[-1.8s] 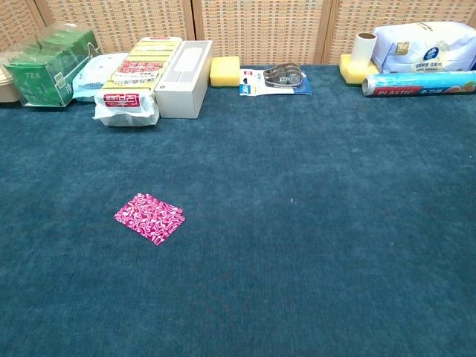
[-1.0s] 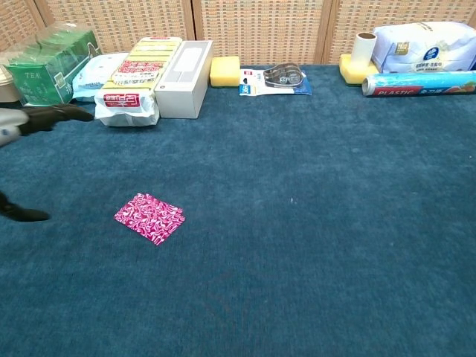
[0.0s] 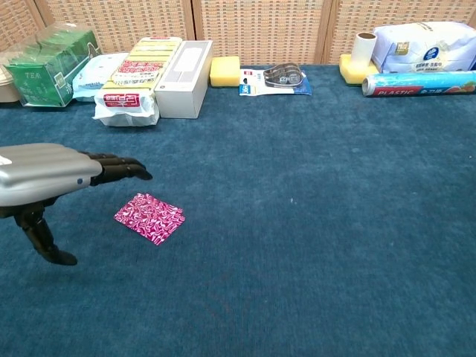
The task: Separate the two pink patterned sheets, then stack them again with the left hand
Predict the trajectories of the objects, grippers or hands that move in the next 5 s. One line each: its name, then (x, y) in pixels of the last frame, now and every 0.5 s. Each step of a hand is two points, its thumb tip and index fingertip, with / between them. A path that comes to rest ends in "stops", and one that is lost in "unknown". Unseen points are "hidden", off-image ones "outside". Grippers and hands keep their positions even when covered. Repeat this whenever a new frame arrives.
pink patterned sheet: (147, 214) (147, 214) (136, 209) (115, 203) (110, 202) (110, 202) (107, 200) (86, 193) (81, 191) stops
silver and black robot hand: (76, 262)/(152, 178) (72, 296)/(153, 214) (56, 299)/(136, 220) (24, 283)/(98, 205) (19, 275)/(97, 194) (27, 288)/(105, 207) (19, 287)/(96, 208) (3, 271)/(72, 196) (14, 275)/(91, 197) (38, 285)/(122, 203) (76, 293)/(151, 215)

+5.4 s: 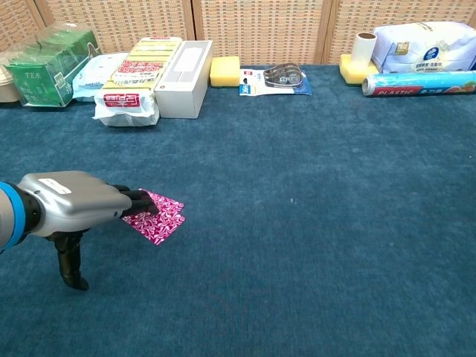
pink patterned sheet: (151, 208) (153, 203) (155, 199) (157, 197) (161, 190) (158, 179) (154, 174) stops
silver and black robot hand: (87, 287)/(158, 213) (98, 273)/(165, 202) (98, 276)/(166, 203) (96, 286)/(164, 212) (106, 274)/(169, 202) (109, 255)/(166, 187) (117, 239)/(171, 172) (130, 232)/(188, 167) (126, 240)/(175, 190) (132, 239)/(176, 195) (134, 239)/(174, 199)

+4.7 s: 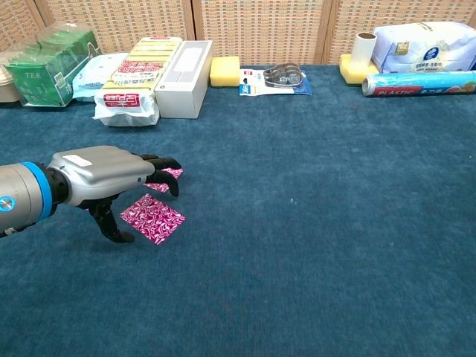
pink patterned sheet: (152, 219) (152, 219) (152, 219) (150, 222) (145, 216) (118, 187) (96, 190) (82, 192) stops
silver and black robot hand: (133, 239)/(176, 196) (135, 239)/(173, 202) (134, 237)/(168, 204) (136, 235)/(164, 207) (130, 228)/(158, 200) (103, 199)/(129, 170) (82, 201)/(107, 174) (69, 203)/(94, 177) stops

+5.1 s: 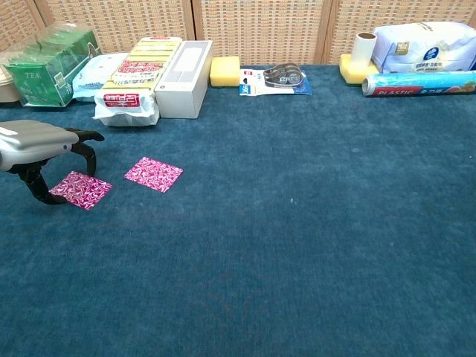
pink patterned sheet: (80, 190) (88, 184) (88, 184) (88, 184) (85, 186) (79, 191) stops
silver and black robot hand: (66, 201)/(91, 176) (65, 199)/(98, 165) (63, 206)/(97, 172) (62, 205)/(95, 172) (65, 201)/(97, 168) (58, 212)/(91, 178) (66, 194)/(101, 158) (122, 186)/(151, 150) (138, 187)/(165, 155) (140, 191)/(167, 158) (141, 190)/(162, 164)

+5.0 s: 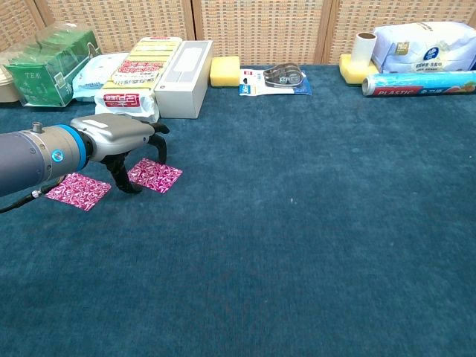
pink patterned sheet: (153, 176) (150, 176) (146, 173) (106, 161) (74, 187) (75, 188) (79, 191) stops
silver and black robot hand: (141, 190)/(162, 164) (138, 188)/(158, 164) (133, 183)/(152, 160) (93, 173)/(115, 147) (61, 197)/(85, 171) (63, 199)/(87, 173) (67, 203)/(89, 177) (66, 204)/(90, 174) (63, 205)/(89, 173) (61, 202)/(90, 167) outside

